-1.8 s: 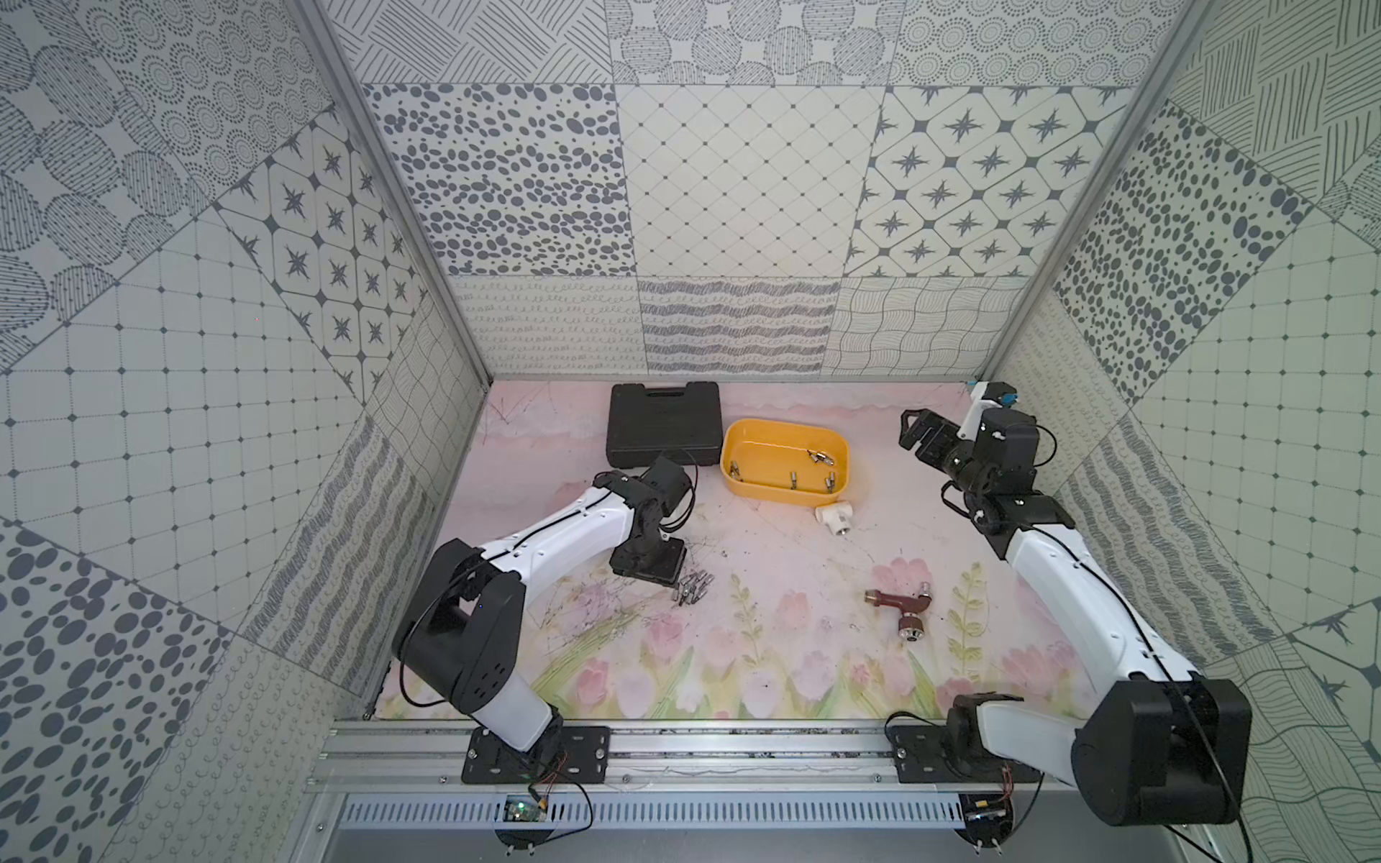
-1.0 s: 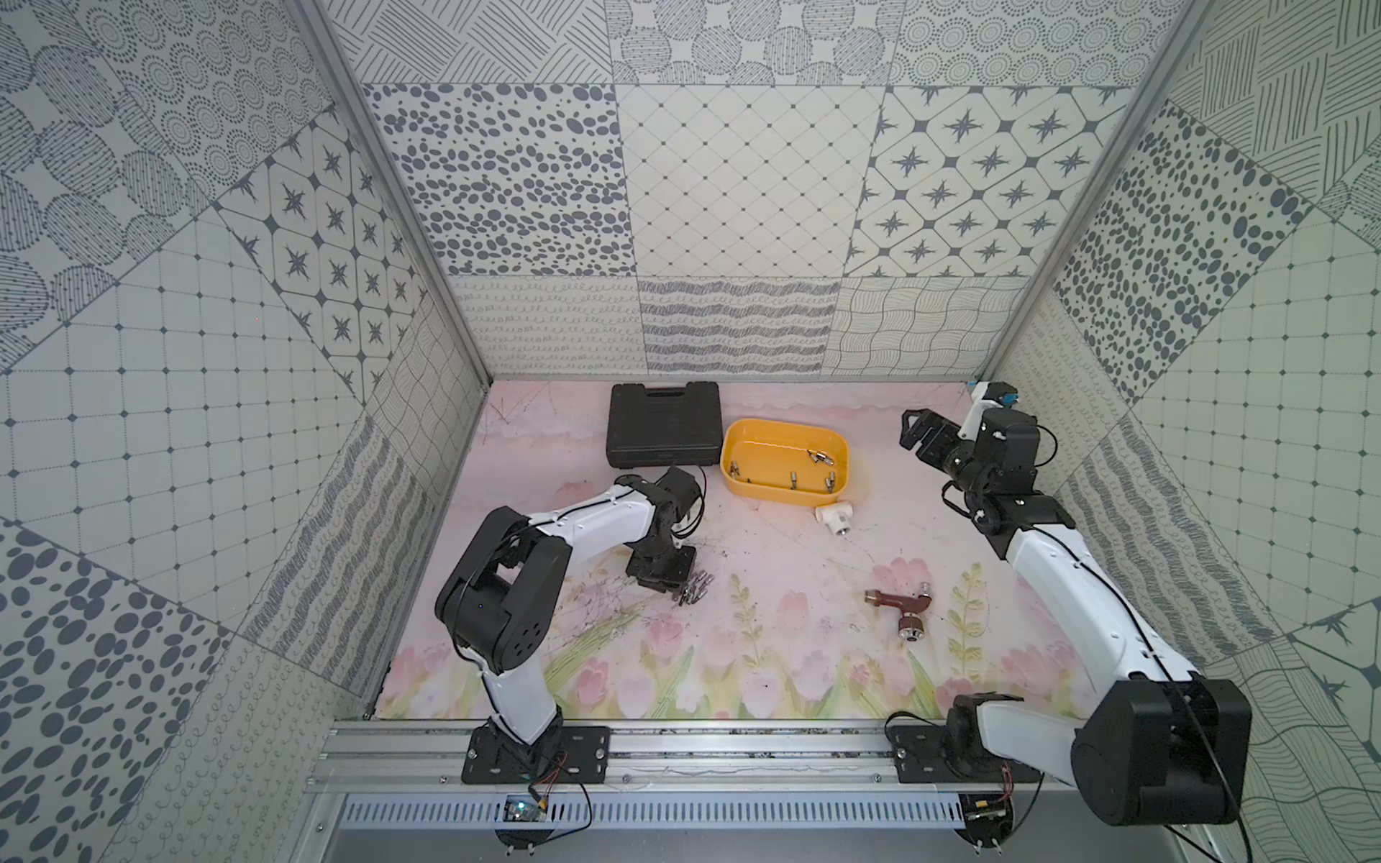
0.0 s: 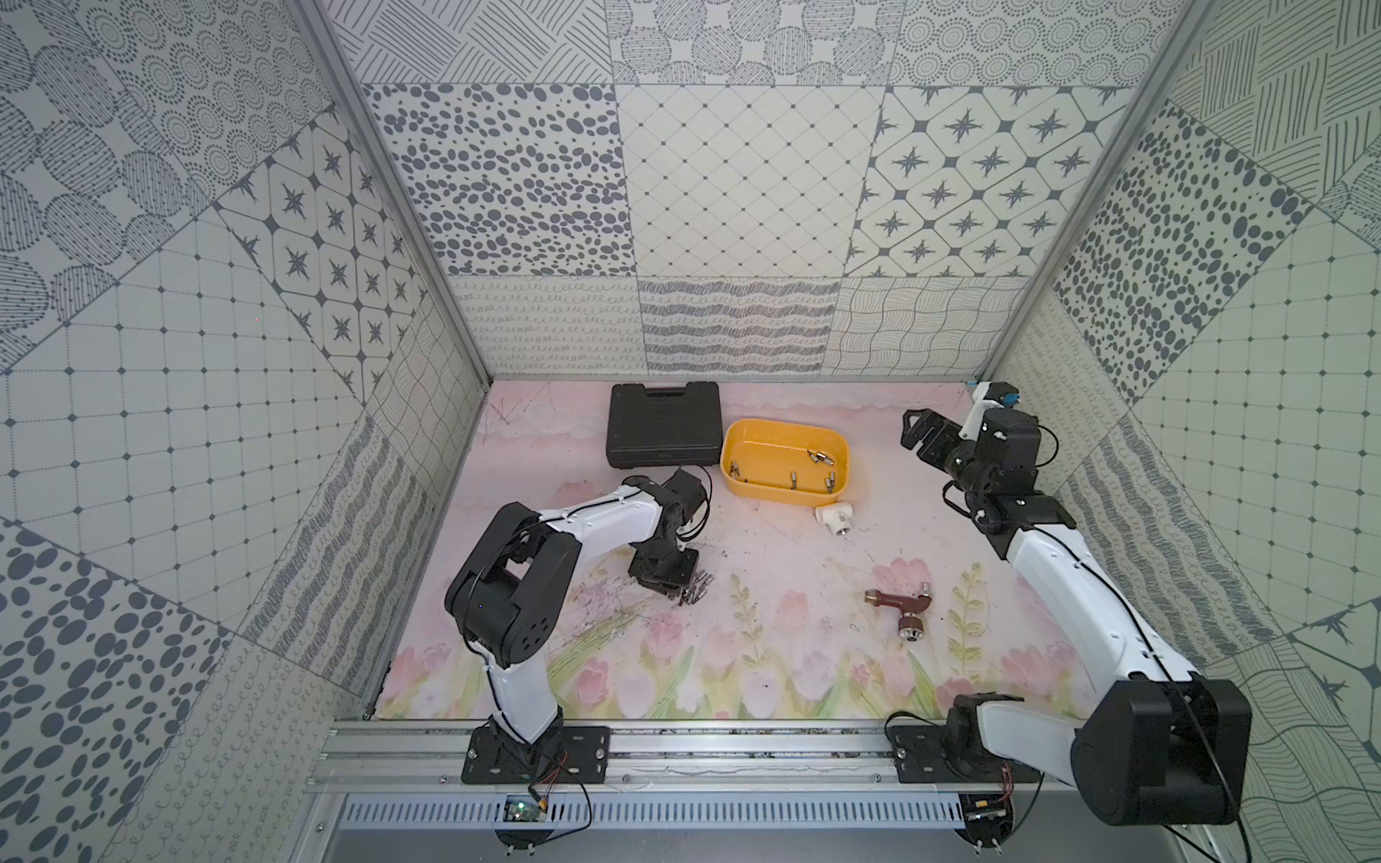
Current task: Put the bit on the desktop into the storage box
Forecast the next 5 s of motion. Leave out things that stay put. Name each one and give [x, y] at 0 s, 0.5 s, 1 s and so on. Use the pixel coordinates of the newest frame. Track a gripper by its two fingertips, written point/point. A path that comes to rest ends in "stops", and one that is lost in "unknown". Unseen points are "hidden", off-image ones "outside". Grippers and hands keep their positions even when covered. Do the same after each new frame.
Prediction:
small silver bit: [678, 593] [678, 593] [678, 593] hidden hidden hidden hidden hidden hidden hidden [758, 481]
robot's left gripper: [666, 592]/[678, 595] [667, 592]/[675, 594] [668, 590]/[674, 592] [679, 559]/[685, 560] [704, 502]/[710, 503] [730, 467]/[736, 469] [747, 461]/[753, 462] [748, 474]/[753, 476] [749, 476]/[754, 477] [746, 475]/[757, 478] [736, 453]/[766, 460]

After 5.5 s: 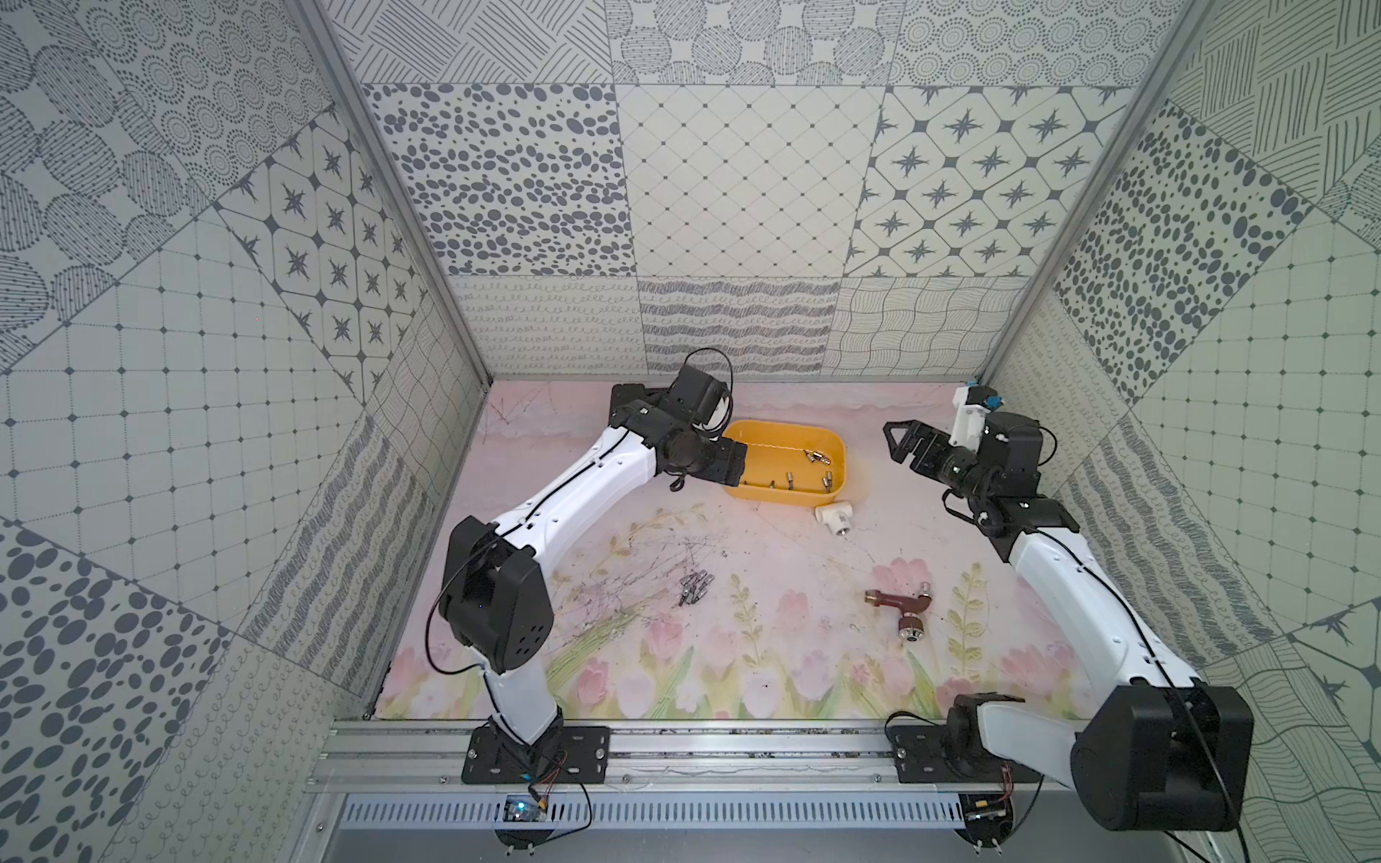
robot's left gripper: [698, 460]/[743, 469] [625, 493]/[678, 495] [593, 504]/[648, 498] [583, 501]/[637, 491] stops
robot's right gripper: [886, 426]/[925, 443] [847, 457]/[890, 467] [758, 523]/[801, 533] [715, 549]/[748, 559] [710, 582]/[735, 594] [703, 591]/[722, 603] [695, 593]/[710, 602] stops

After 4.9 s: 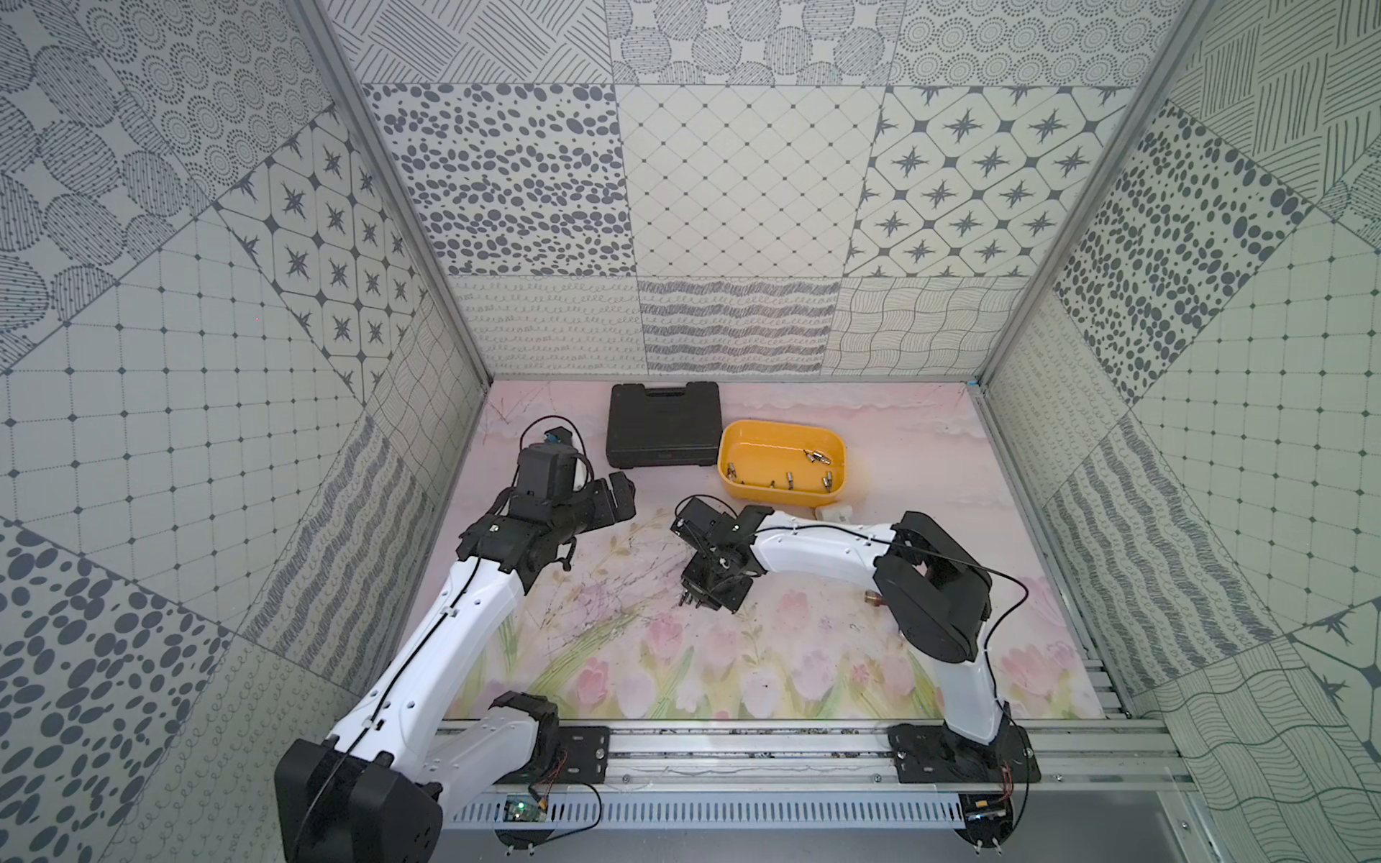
robot's right gripper: [698, 600]/[703, 603] [717, 597]/[721, 600] [740, 593]/[744, 596] [749, 595]/[757, 598] [750, 594]/[758, 597] [753, 590]/[759, 592] [774, 539]/[779, 541] [796, 446]/[802, 448] [797, 450]/[802, 451] [792, 466]/[797, 466] [791, 464]/[797, 465]

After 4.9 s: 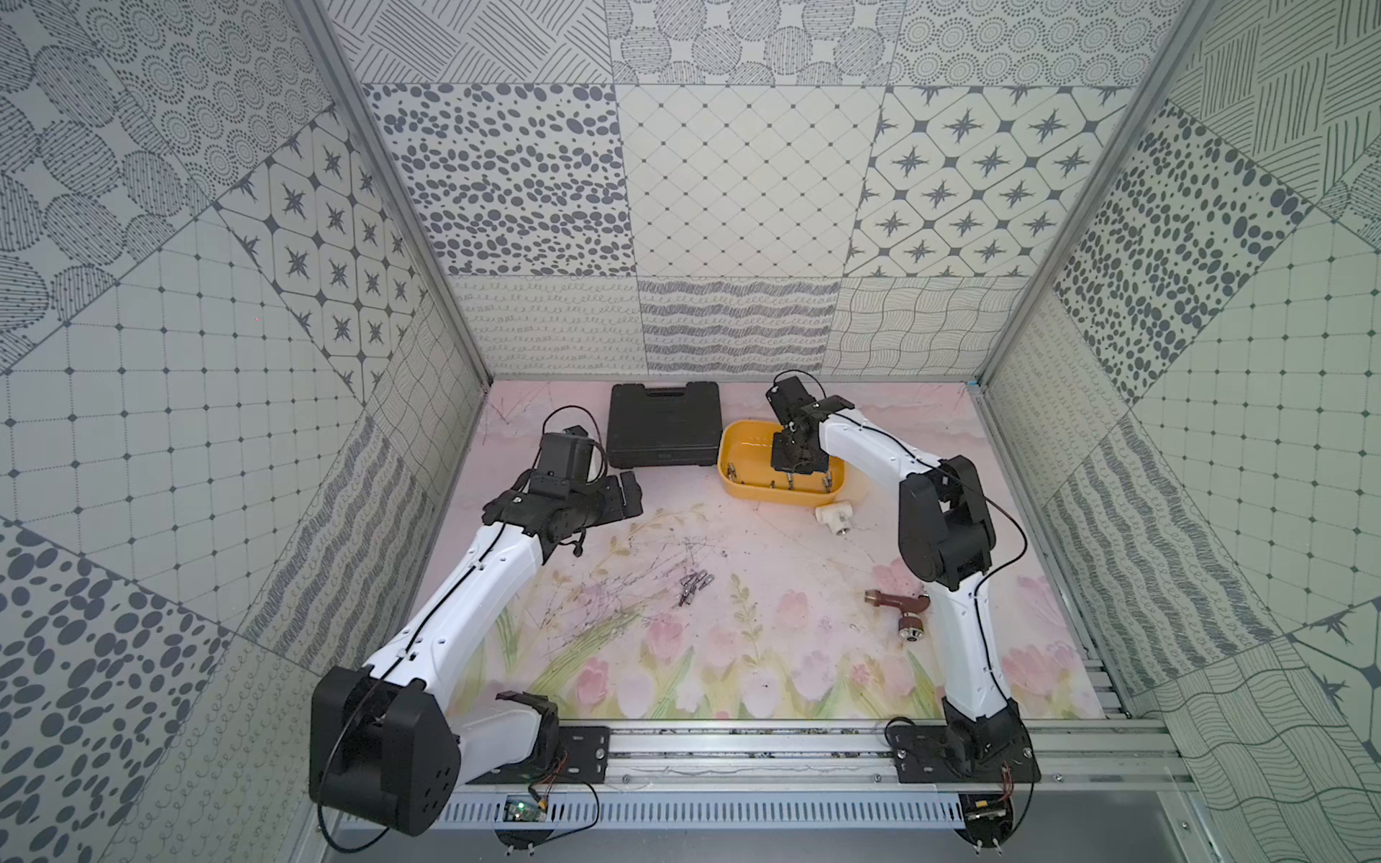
robot's left gripper: [586, 505]/[638, 492] [589, 505]/[641, 492] [599, 508]/[649, 496] [637, 545]/[676, 542] [667, 579]/[691, 580] [694, 577]/[716, 582] [702, 574]/[721, 581] [704, 575]/[720, 583] stops
robot's right gripper: [792, 465]/[797, 465] [788, 467]/[809, 467] [794, 427]/[834, 426] [833, 403]/[886, 409] [880, 392]/[926, 413] [903, 398]/[946, 424] [917, 402]/[957, 431] [920, 405]/[957, 435] [924, 406]/[959, 437] stops

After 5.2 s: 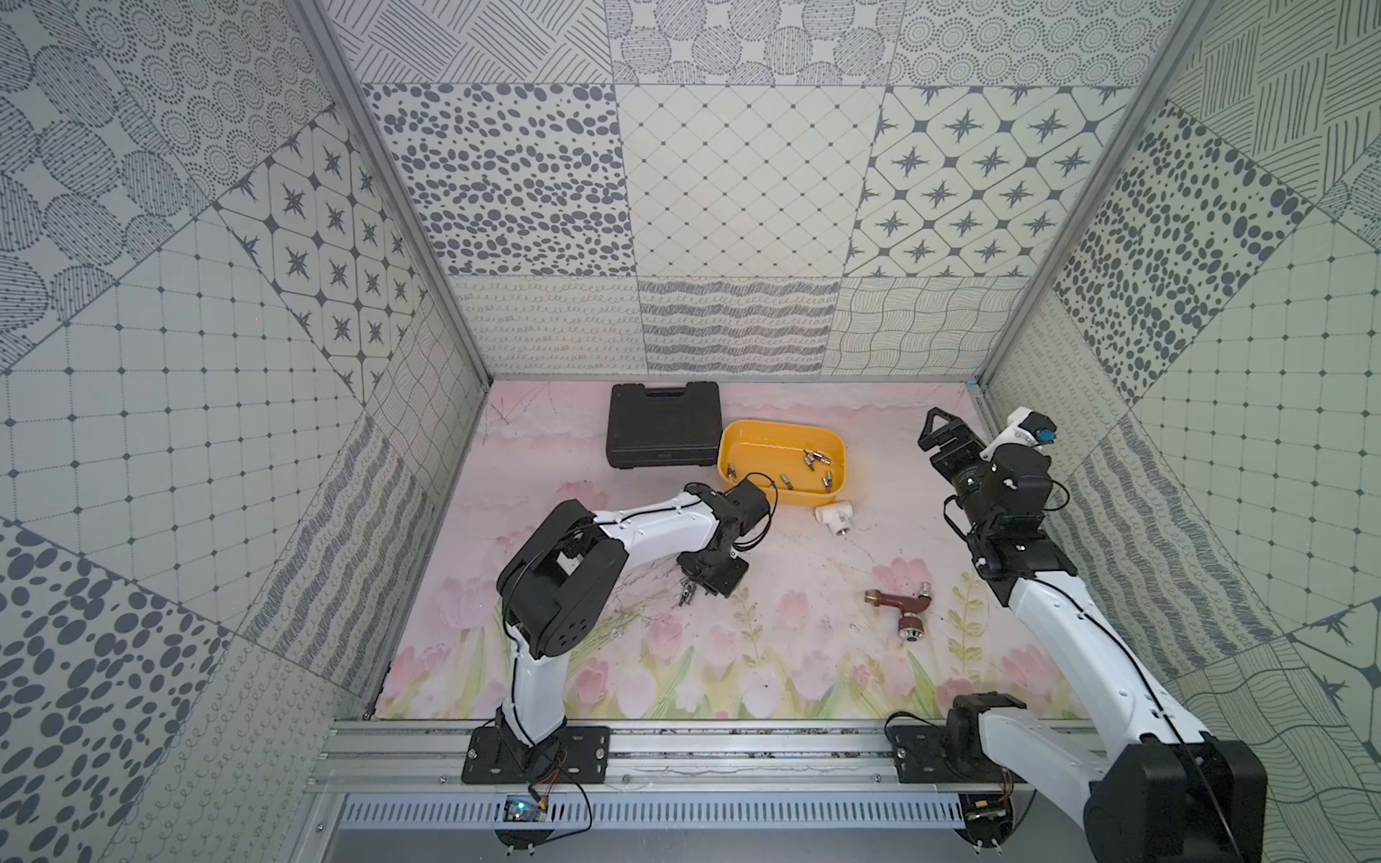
robot's left gripper: [711, 584]/[718, 589] [713, 583]/[719, 587] [740, 538]/[746, 542] [765, 466]/[772, 469] [754, 449]/[761, 452] [749, 465]/[756, 467] [743, 462]/[763, 469] [722, 450]/[762, 462] [682, 469]/[732, 485] [653, 508]/[702, 522] [670, 541]/[701, 548]
robot's right gripper: [933, 410]/[965, 443] [936, 411]/[967, 445] [938, 411]/[968, 446] [935, 413]/[963, 447] [933, 411]/[959, 445] [928, 412]/[954, 446] [928, 412]/[954, 446] [921, 415]/[947, 447] [911, 426]/[935, 460] [902, 431]/[924, 466] [906, 446]/[927, 480]

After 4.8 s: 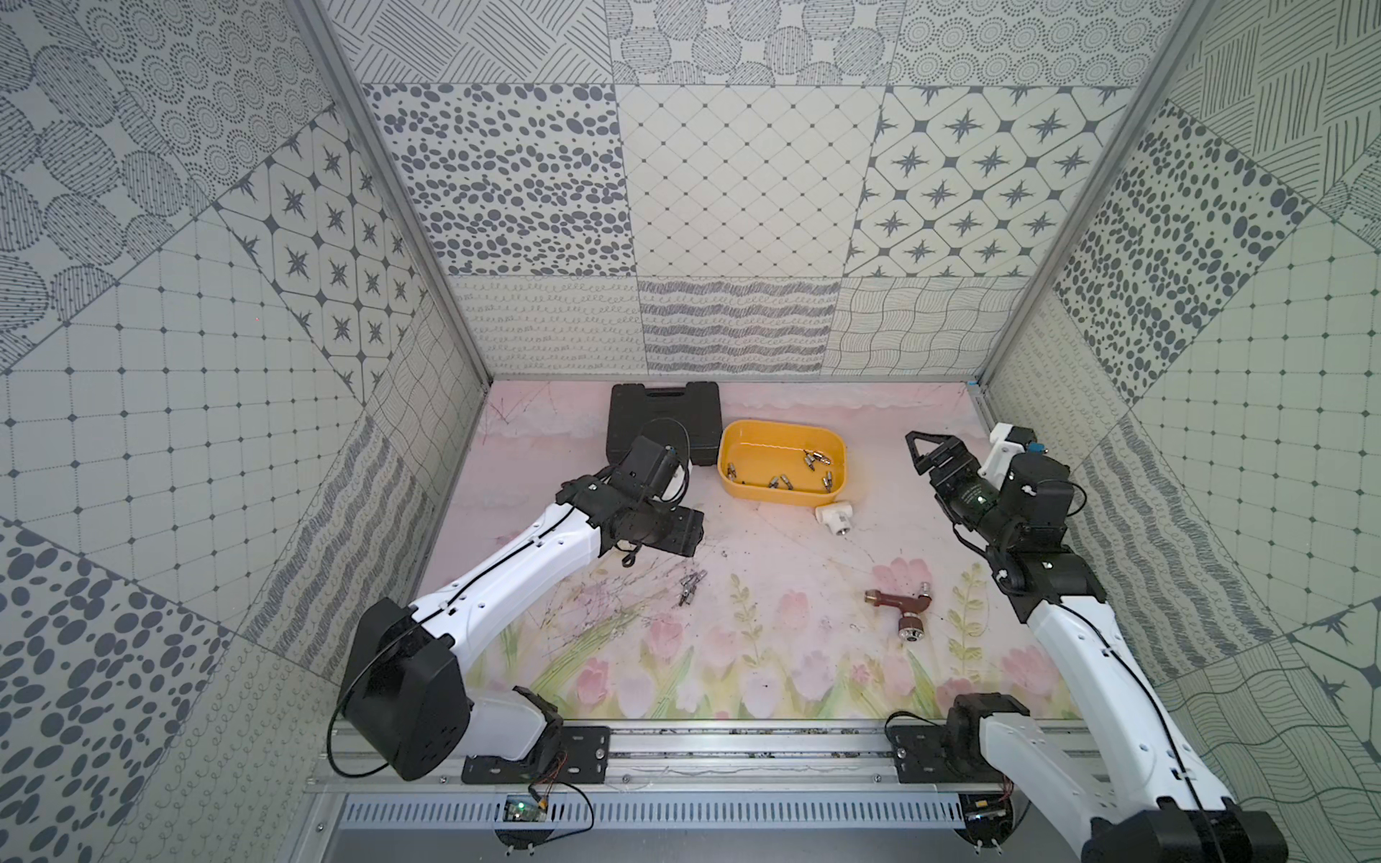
robot's left gripper: [661, 526]/[701, 535] [668, 570]/[690, 574] [672, 588]/[683, 590] [672, 582]/[685, 584] [679, 569]/[694, 572] [696, 567]/[710, 572] stops

